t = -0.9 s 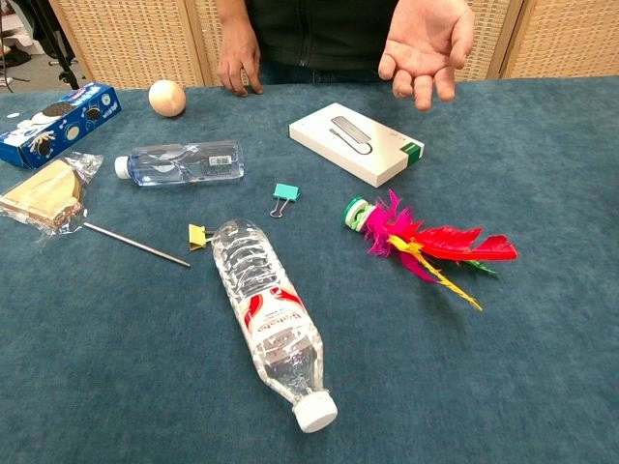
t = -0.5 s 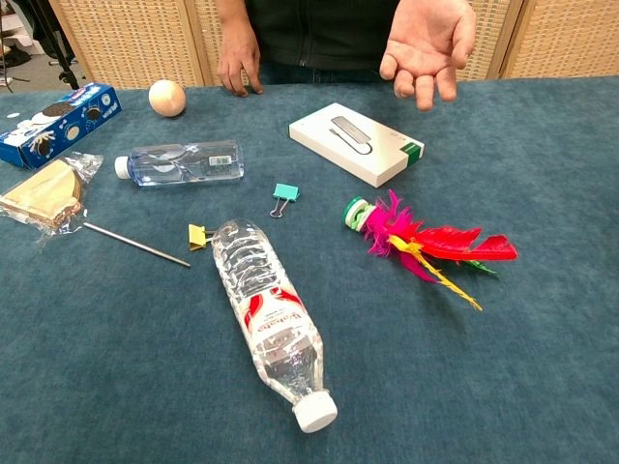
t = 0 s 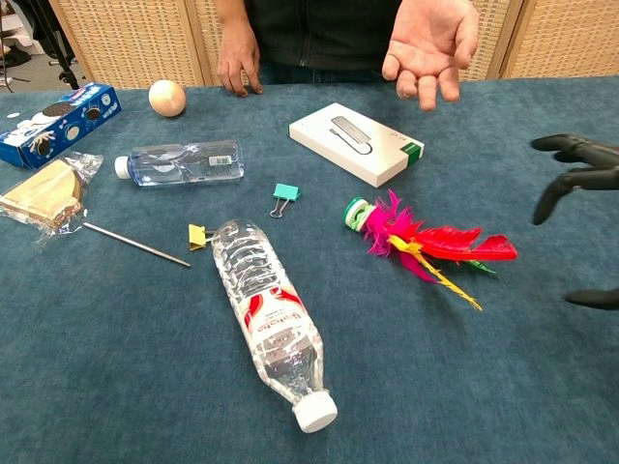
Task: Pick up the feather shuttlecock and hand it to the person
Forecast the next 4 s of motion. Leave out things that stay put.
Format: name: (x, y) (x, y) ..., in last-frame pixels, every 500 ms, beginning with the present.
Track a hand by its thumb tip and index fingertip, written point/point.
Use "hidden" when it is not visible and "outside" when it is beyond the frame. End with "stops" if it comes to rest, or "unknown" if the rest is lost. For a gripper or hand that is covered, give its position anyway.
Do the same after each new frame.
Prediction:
colorful feather shuttlecock: (424, 240) (424, 240) (425, 240) (422, 241) (459, 226) (529, 178) (573, 84) (486, 31) (438, 22)
black and white robot hand: (566, 298)/(537, 222) (508, 257)/(494, 225) (497, 255)/(491, 241) (491, 257)/(498, 247) (520, 211)/(531, 201) (543, 177)/(555, 165) outside outside outside

